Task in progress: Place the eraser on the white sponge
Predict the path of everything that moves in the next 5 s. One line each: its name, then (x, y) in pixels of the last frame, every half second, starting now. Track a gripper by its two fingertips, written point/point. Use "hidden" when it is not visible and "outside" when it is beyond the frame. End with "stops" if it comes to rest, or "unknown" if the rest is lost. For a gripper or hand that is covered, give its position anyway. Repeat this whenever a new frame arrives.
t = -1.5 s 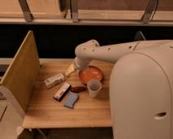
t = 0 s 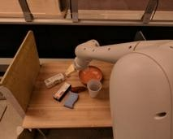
robot's right gripper: (69, 74)/(85, 70) (69, 74)/(85, 70) (65, 74)/(82, 74) (64, 76)/(82, 77) (50, 86)/(68, 82) (51, 90)/(68, 87) (52, 90)/(69, 87) (51, 96)/(68, 92) (47, 98)/(64, 93) (48, 97)/(64, 93) (54, 95)/(61, 94)

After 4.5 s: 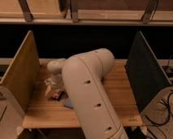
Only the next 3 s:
black and white boxed eraser: (61, 92) (60, 91) (59, 92) (65, 92) (70, 98) (69, 101) (69, 101)
robot's right gripper: (48, 97)/(64, 93) (54, 95)/(61, 94) (58, 93)/(59, 93) (65, 92)/(66, 92) (68, 98)/(72, 98) (65, 101)/(73, 100) (62, 102)/(75, 99)

